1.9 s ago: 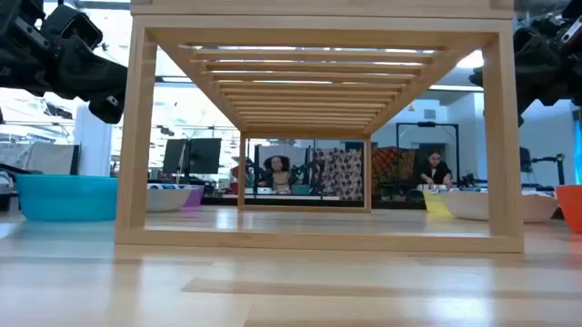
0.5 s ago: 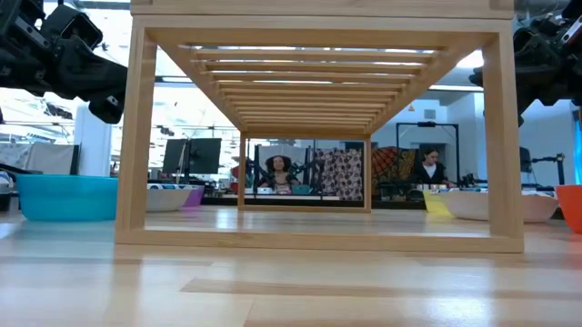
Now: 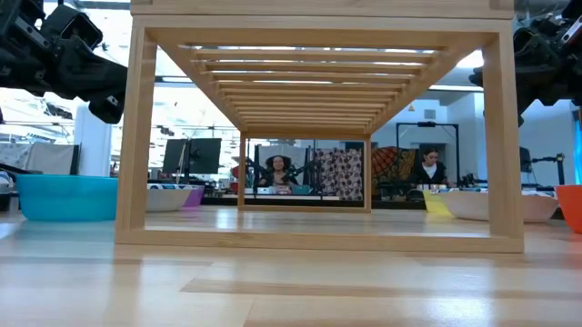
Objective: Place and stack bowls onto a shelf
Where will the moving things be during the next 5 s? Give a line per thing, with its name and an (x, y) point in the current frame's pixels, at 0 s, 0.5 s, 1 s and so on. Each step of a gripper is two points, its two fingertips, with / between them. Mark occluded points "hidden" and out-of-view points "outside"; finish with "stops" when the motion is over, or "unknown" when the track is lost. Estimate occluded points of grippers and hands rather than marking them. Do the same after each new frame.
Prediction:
purple plastic bowl: (178, 196) (178, 196) (178, 196) (178, 196) (178, 196) (178, 196) (178, 196) (179, 187) (180, 170) (204, 138) (262, 81)
left gripper: (109, 118)/(120, 114) (109, 118)/(120, 114) (120, 101)/(135, 97) (134, 80)/(153, 76) (151, 73)/(176, 65) (161, 133)/(186, 124) (148, 175)/(170, 170) (145, 180)/(161, 176) (149, 165)/(158, 163) (152, 156)/(156, 155) outside

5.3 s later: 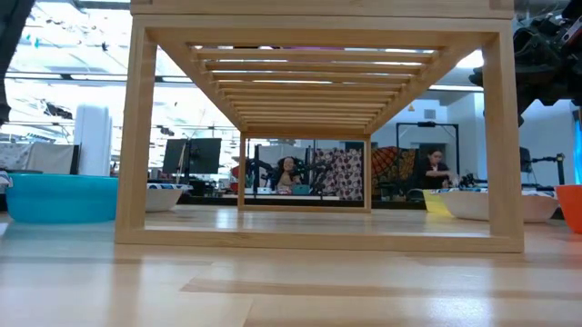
right gripper: (486, 115)/(518, 125) (486, 115)/(518, 125) (486, 115)/(518, 125) (486, 115)/(518, 125) (486, 115)/(518, 125) (486, 115)/(518, 125) (486, 102)/(515, 111) (483, 82)/(509, 89) (478, 72)/(505, 77) (474, 61)/(501, 65) (473, 120)/(501, 121)

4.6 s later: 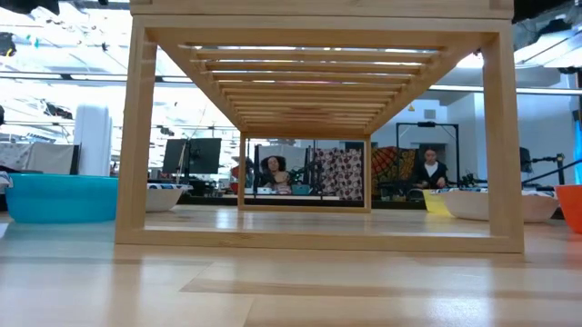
yellow plastic bowl: (452, 202) (452, 202) (452, 202) (452, 202) (451, 199) (448, 190) hidden hidden hidden hidden hidden
right gripper: (473, 60)/(500, 64) (473, 129)/(501, 129) (474, 174)/(498, 174) (476, 186)/(491, 186) (477, 191)/(485, 191) (476, 180)/(482, 180) outside outside outside outside outside

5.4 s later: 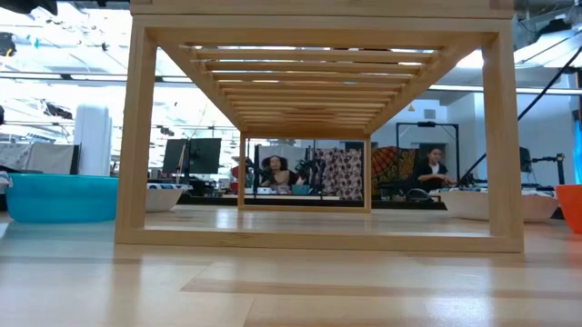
patterned paper bowl: (142, 198) (142, 198) (142, 198) (142, 198) (142, 198) (142, 198) (142, 198) (142, 198) (145, 190) (154, 137) hidden
left gripper: outside outside outside outside (73, 120)/(92, 117) (79, 139)/(103, 135) (101, 170)/(120, 167) (103, 192)/(117, 191) (111, 183)/(117, 182) (123, 118)/(128, 117) outside

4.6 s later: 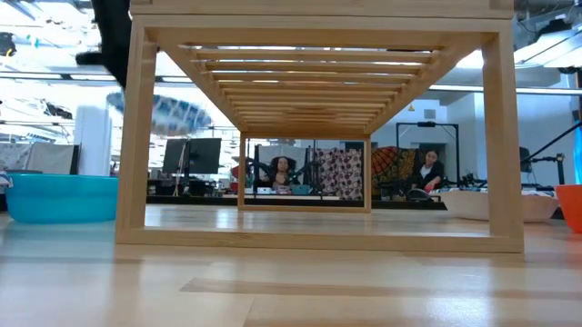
right gripper: outside outside outside outside outside outside outside outside outside (486, 146)/(508, 149) (492, 187)/(510, 190)

